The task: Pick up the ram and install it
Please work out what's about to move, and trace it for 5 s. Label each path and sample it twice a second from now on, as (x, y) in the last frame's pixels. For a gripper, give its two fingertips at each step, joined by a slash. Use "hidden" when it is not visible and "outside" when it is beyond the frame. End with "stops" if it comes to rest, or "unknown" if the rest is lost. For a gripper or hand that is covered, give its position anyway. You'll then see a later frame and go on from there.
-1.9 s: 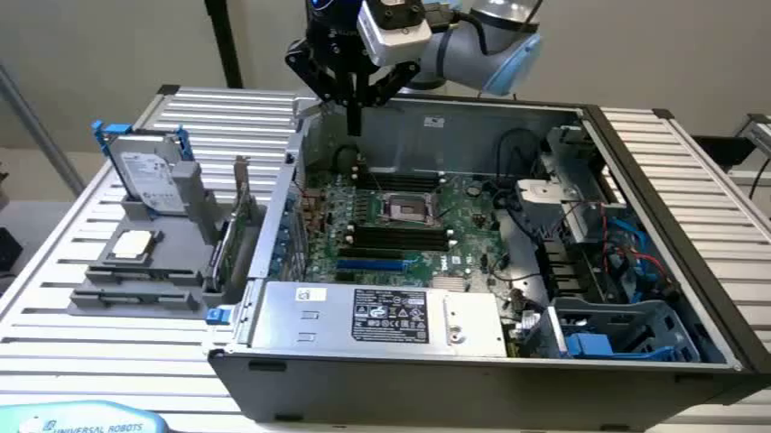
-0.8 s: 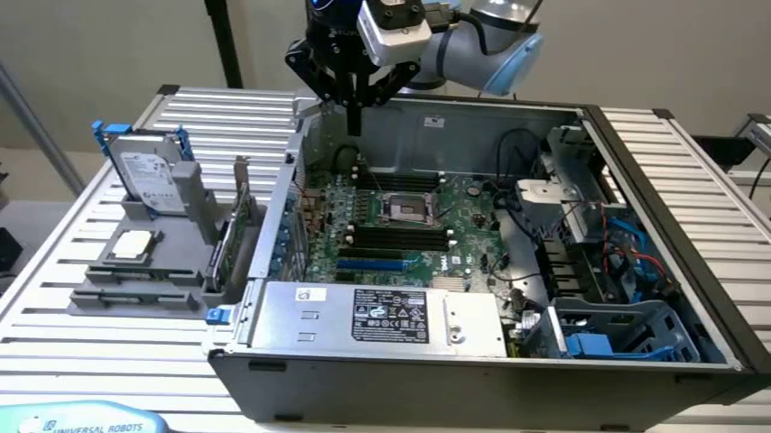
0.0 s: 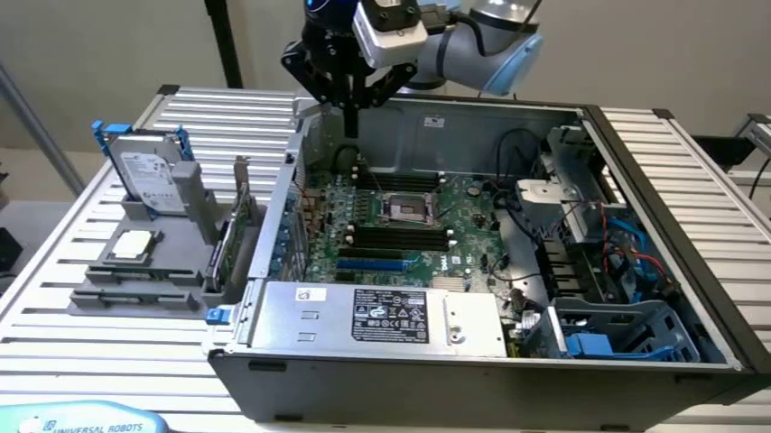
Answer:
gripper: (353, 131)/(352, 131) (340, 134)/(340, 134) (319, 136)/(319, 136) (298, 137)/(297, 137) (275, 139)/(275, 139) (253, 141)/(252, 141) (230, 143)/(230, 143) (206, 145)/(206, 145) (182, 148)/(182, 148) (158, 151)/(157, 151) (133, 153)/(133, 153)

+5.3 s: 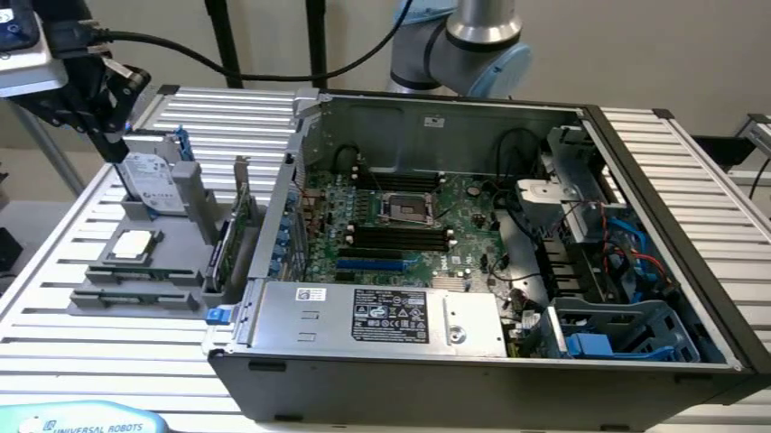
gripper: (118, 155)/(118, 155) (94, 156)/(94, 156) (71, 157)/(70, 157) (58, 157)/(58, 157) stops

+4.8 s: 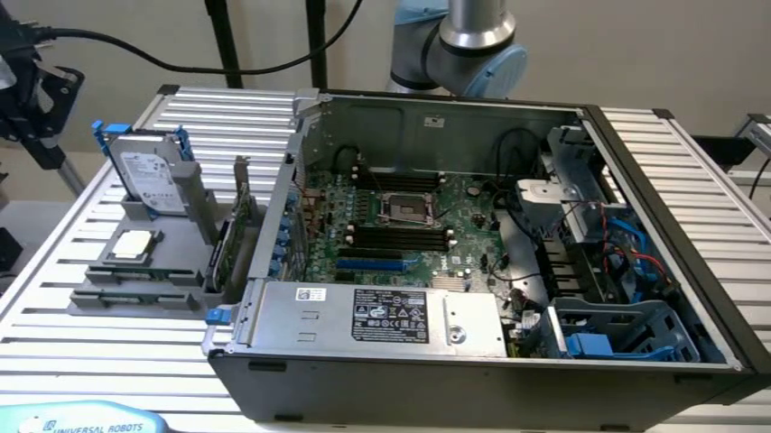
gripper: (56, 161)/(56, 161) (56, 164)/(55, 165) (55, 168)/(55, 168) (57, 171)/(56, 171) (58, 173)/(57, 173) (59, 176)/(58, 176) (60, 178)/(59, 178) (61, 180)/(60, 181) (62, 183)/(61, 183) (63, 186)/(63, 186) (65, 188)/(65, 189)

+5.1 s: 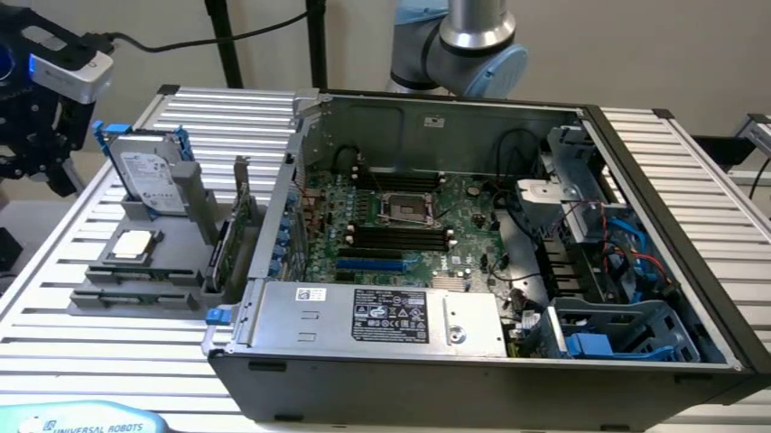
gripper: (65, 189)/(65, 189) (68, 192)/(67, 192) (71, 195)/(70, 195) (75, 198)/(74, 199) (79, 202)/(78, 202) (83, 205)/(83, 205) (88, 208)/(88, 208) (96, 212)/(96, 212) (106, 217)/(105, 217) (112, 223)/(112, 223) (113, 231)/(113, 232)

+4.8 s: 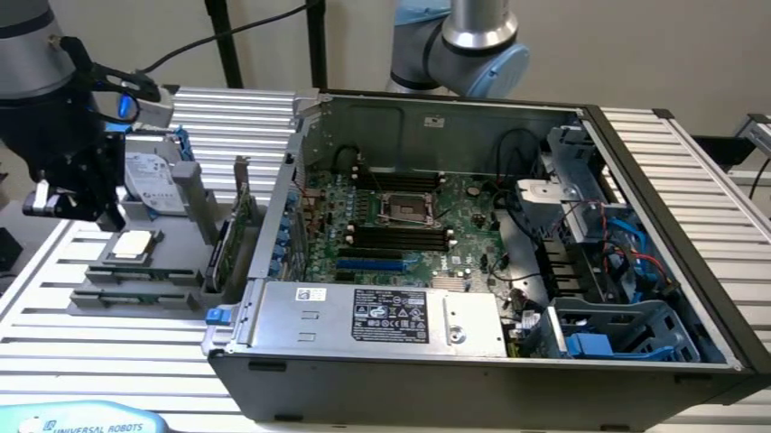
gripper: (113, 227)/(113, 228) (113, 238)/(113, 239) (117, 243)/(109, 257) (119, 250)/(109, 268) (122, 255)/(112, 274) (125, 260)/(115, 278) (128, 264)/(119, 283) (131, 269)/(122, 288) (135, 273)/(126, 292) (138, 277)/(129, 296) (140, 281)/(130, 299)

